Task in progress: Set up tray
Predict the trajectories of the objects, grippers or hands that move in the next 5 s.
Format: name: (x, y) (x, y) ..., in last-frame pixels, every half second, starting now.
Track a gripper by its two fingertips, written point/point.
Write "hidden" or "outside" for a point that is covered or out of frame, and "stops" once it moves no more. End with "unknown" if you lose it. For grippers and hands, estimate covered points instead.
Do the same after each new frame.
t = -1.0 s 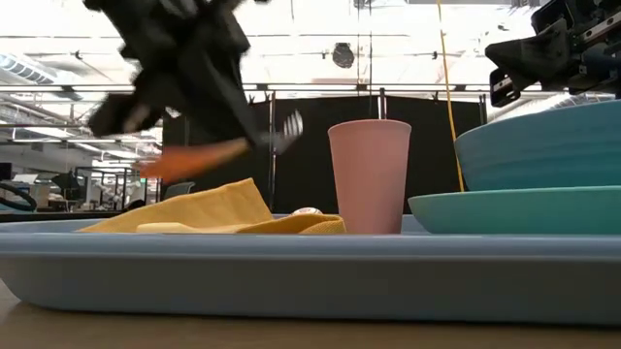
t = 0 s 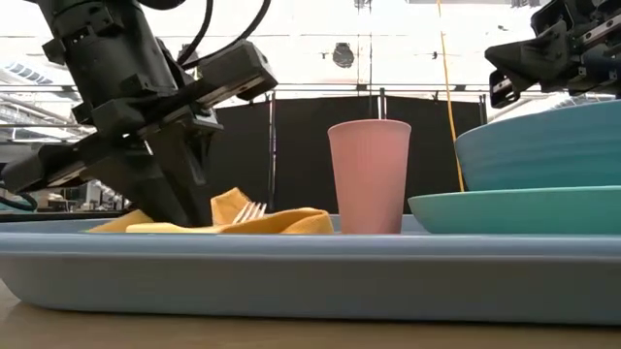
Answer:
robot's left gripper: (187, 243)/(200, 238) (204, 203)/(230, 187) (279, 65)/(279, 64) (319, 66)/(318, 66) (212, 46)/(212, 46) (180, 89)/(180, 89) (173, 93)/(173, 93) (159, 97)/(159, 97) (160, 114)/(160, 114) stops
robot's right gripper: (487, 57)/(487, 57) (487, 58)/(487, 58) (487, 57)/(487, 57) (485, 63)/(485, 63) (486, 72)/(486, 72) (484, 65)/(484, 65) (482, 63)/(482, 63) (484, 70)/(484, 70) (483, 78)/(483, 78) stops

